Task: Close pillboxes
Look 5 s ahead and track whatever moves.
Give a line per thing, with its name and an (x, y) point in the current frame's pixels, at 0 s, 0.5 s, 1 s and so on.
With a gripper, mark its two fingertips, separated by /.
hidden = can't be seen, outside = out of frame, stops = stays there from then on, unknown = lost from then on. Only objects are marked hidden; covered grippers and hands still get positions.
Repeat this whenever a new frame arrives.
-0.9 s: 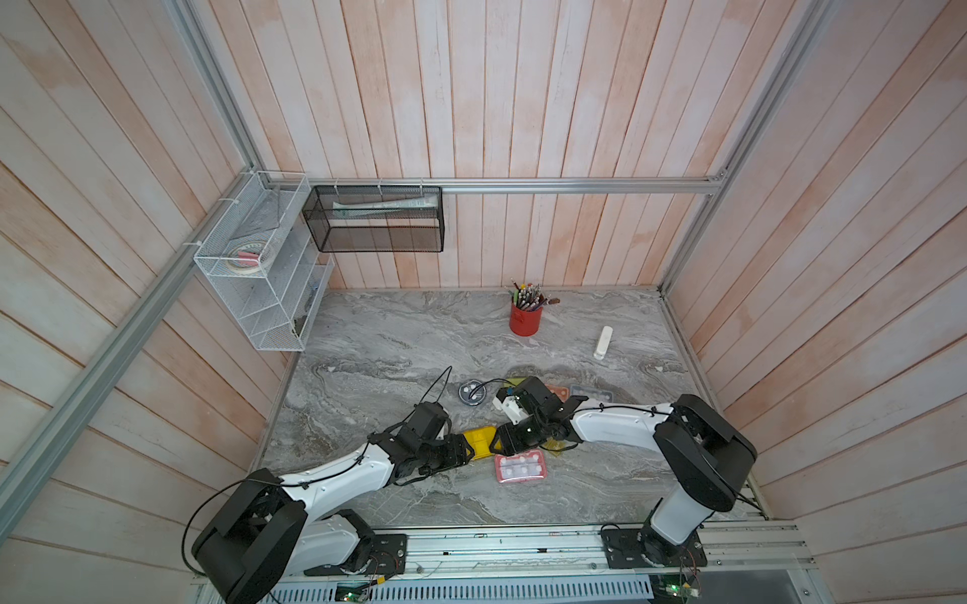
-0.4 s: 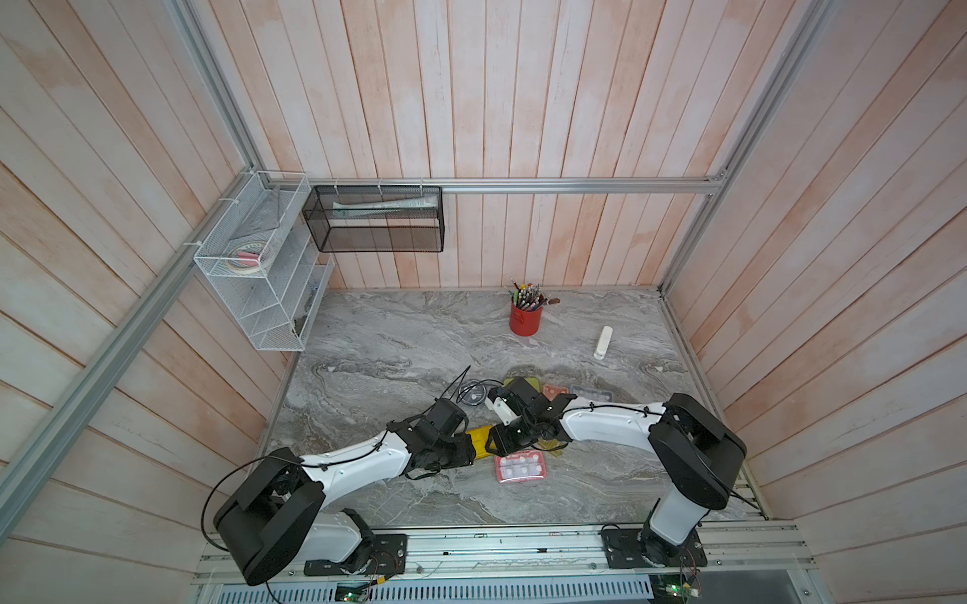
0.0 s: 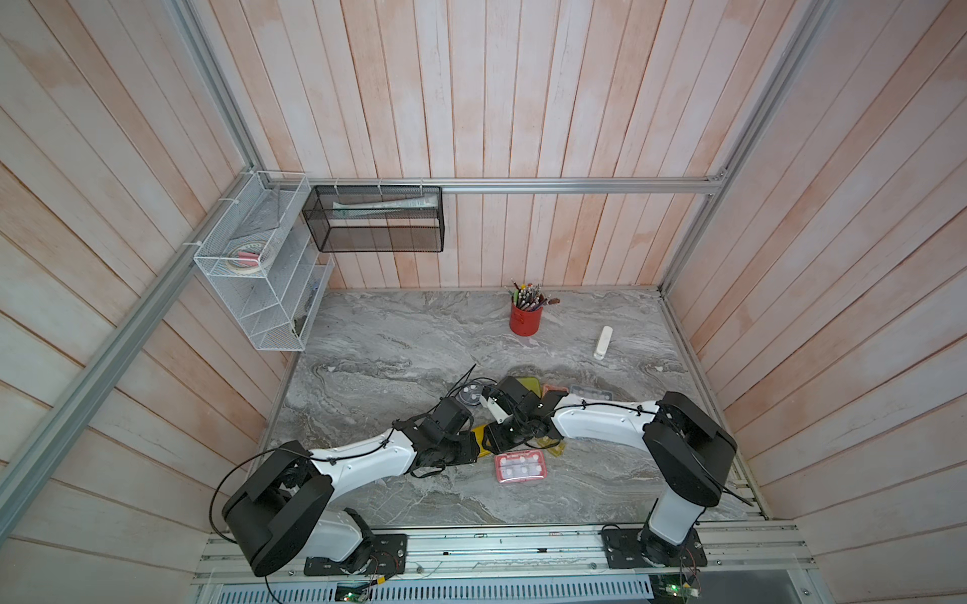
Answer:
robot's left gripper: (457, 457)/(477, 454) (460, 456)/(476, 453) (463, 454)/(478, 451) (463, 454)/(479, 452) (432, 465)/(453, 460) (441, 447)/(460, 442) (470, 442)/(474, 441) (474, 445)/(477, 444) (477, 441)/(478, 441) (476, 437)/(477, 437) (465, 440)/(466, 440)
robot's right gripper: (484, 446)/(497, 440) (485, 444)/(499, 438) (487, 442)/(501, 434) (485, 440)/(500, 431) (493, 432)/(510, 424) (497, 425)/(511, 419) (498, 435)/(498, 434) (495, 441)/(495, 441) (491, 443)/(491, 443) (488, 443)/(488, 443) (486, 435)/(486, 435)

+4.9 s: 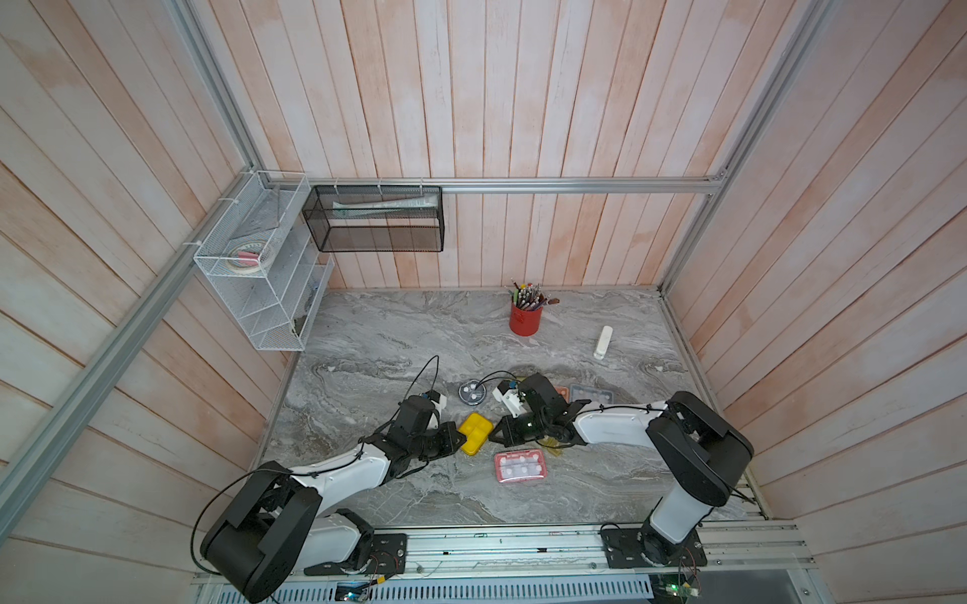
robot's left gripper: (465, 439)/(466, 439) (469, 439)/(469, 439) (467, 437)/(467, 437) (467, 436)/(468, 436) (469, 434)/(469, 434) (469, 433)/(469, 433) (469, 433)/(469, 433) (469, 433)/(469, 433) (469, 434)/(469, 434) (467, 430)/(467, 430) (455, 410)/(459, 409)
robot's right gripper: (488, 438)/(489, 438) (480, 435)/(480, 435) (472, 436)/(472, 436) (472, 444)/(472, 444) (479, 438)/(479, 438) (480, 436)/(480, 436) (474, 439)/(474, 439) (477, 442)/(477, 442) (477, 437)/(477, 437) (482, 413)/(482, 413) (524, 383)/(529, 382)

